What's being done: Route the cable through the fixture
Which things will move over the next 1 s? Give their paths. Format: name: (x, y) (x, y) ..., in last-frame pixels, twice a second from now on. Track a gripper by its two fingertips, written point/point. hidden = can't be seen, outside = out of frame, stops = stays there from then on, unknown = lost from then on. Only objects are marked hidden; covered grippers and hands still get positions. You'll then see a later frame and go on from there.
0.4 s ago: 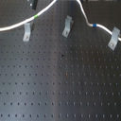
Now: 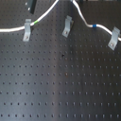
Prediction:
white cable with tape marks: (55, 4) (68, 7) (67, 9)
robot gripper: (71, 1)/(73, 0) (66, 6)/(68, 5) (64, 9)/(66, 7)

